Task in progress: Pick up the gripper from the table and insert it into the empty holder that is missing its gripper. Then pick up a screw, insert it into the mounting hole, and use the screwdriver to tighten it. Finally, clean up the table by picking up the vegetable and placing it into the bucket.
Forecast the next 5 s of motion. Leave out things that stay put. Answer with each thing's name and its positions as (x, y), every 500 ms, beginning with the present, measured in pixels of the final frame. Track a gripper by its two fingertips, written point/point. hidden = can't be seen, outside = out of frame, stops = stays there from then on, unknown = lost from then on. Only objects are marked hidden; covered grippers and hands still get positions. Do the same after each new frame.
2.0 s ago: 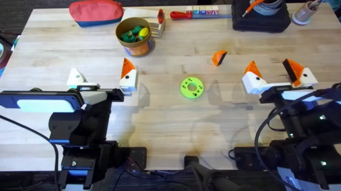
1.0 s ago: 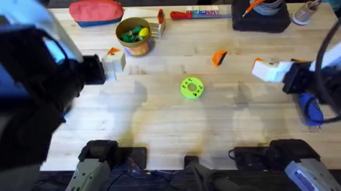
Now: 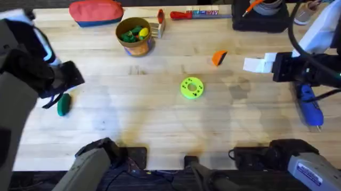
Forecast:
orange gripper finger piece: (219, 58) (219, 58) (219, 58) (219, 58) (219, 58) (219, 58) (219, 58) (219, 58) (219, 58) (222, 57) (235, 53)
left gripper: (45, 89)/(80, 82) (64, 70)/(109, 70) (83, 50)/(137, 59) (101, 31)/(166, 47) (110, 56)/(163, 65) (114, 66)/(162, 73) (116, 67)/(162, 74) (124, 69)/(169, 82) (147, 76)/(184, 106) (151, 79)/(185, 111) (151, 79)/(186, 112)
right gripper: (247, 67)/(272, 65) (247, 77)/(270, 75) (247, 88)/(268, 85) (246, 99)/(266, 95) (246, 99)/(266, 95) (246, 99)/(266, 95) (246, 99)/(266, 95) (242, 79)/(261, 78) (230, 60)/(243, 63) (217, 55)/(224, 59) (233, 50)/(238, 53)

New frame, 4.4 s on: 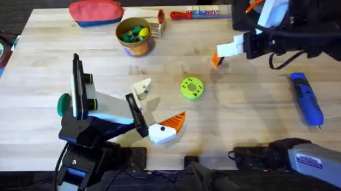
orange gripper finger piece: (219, 58) (232, 54) (246, 49) (239, 57) (201, 77) (172, 84) (160, 87) (156, 87) (152, 87) stops
left gripper: (151, 79)/(185, 111) (151, 79)/(186, 112) (151, 79)/(186, 112) (151, 79)/(186, 112) (151, 79)/(186, 112) (151, 79)/(186, 112) (150, 78)/(186, 111) (149, 78)/(185, 110) (151, 79)/(184, 109) (161, 82)/(185, 109) (168, 84)/(185, 109)
right gripper: (214, 56)/(222, 60) (230, 51)/(235, 54) (245, 45)/(249, 49) (241, 53)/(243, 58) (206, 73)/(208, 79) (178, 77)/(181, 84) (166, 79)/(169, 86) (160, 80)/(162, 87) (154, 80)/(157, 88) (152, 77)/(159, 89) (156, 78)/(166, 91)

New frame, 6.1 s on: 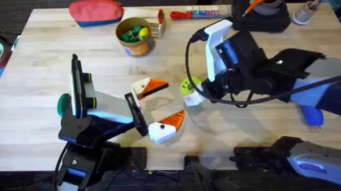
right gripper: (188, 90)/(201, 95) (192, 93)/(198, 95) (194, 94)/(197, 95) (194, 92)/(196, 94) (190, 73)/(192, 75) (153, 76)/(155, 79) (142, 81)/(144, 83) (141, 83)/(144, 85) (134, 81)/(147, 80) (204, 64)/(226, 56) (200, 105)/(216, 81)

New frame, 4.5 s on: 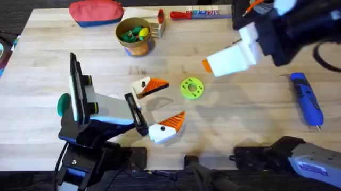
orange gripper finger piece: (154, 86) (157, 92) (159, 95) (161, 99) stops
small black screw: (143, 84) (146, 90) (148, 94) (149, 99) stops
blue electric screwdriver: (307, 100) (307, 100) (307, 100) (307, 100) (307, 100) (307, 100) (306, 100) (302, 99) (304, 76) (311, 37) (250, 23)
left gripper: (169, 84)/(185, 111) (172, 89)/(181, 105) (174, 92)/(179, 101) (176, 95)/(177, 97) stops
right gripper: (204, 64)/(226, 56) (200, 105)/(216, 81) (212, 85)/(229, 74) (224, 65)/(242, 66) (285, 62)/(307, 69) (289, 82)/(316, 88) (288, 87)/(313, 92) (291, 86)/(310, 92) (300, 63)/(316, 70) (316, 22)/(332, 31) (268, 1)/(263, 4)

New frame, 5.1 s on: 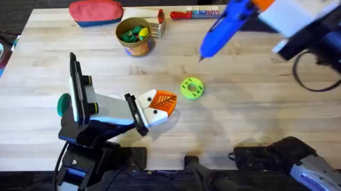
blue electric screwdriver: (229, 23) (159, 47) (152, 44) (147, 46) (144, 47) (143, 45) (143, 45) (143, 45) (143, 45) (144, 45) (145, 44)
right gripper: (249, 0)/(237, 0) (149, 41)/(163, 19) (140, 39)/(154, 20) (135, 41)/(149, 22) (132, 41)/(145, 23) (130, 39)/(144, 21) (130, 39)/(144, 21) (130, 39)/(144, 21) (130, 39)/(144, 21) (131, 38)/(146, 21) (133, 37)/(147, 20)

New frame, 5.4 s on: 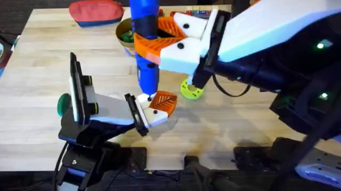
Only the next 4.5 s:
orange gripper finger piece: (161, 99) (161, 99) (161, 99) (160, 97) (153, 85) (117, 76) (125, 68) (43, 97) (36, 103) (51, 103)
small black screw: (149, 99) (149, 99) (149, 99) (148, 97) (142, 84) (104, 76) hidden hidden hidden hidden
blue electric screwdriver: (147, 44) (186, 44) (226, 45) (224, 51) stops
left gripper: (176, 95)/(177, 97) (176, 95)/(177, 97) (176, 95)/(177, 97) (175, 93)/(178, 100) (168, 82)/(185, 110) (133, 67)/(161, 81) (128, 69)/(149, 79) (49, 98)/(95, 84) (41, 105)/(75, 96) (55, 105)/(70, 101)
right gripper: (134, 36)/(148, 20) (176, 44)/(184, 29) (217, 52)/(219, 39) (215, 62)/(217, 36) (203, 56)/(228, 30) (197, 51)/(223, 28) stops

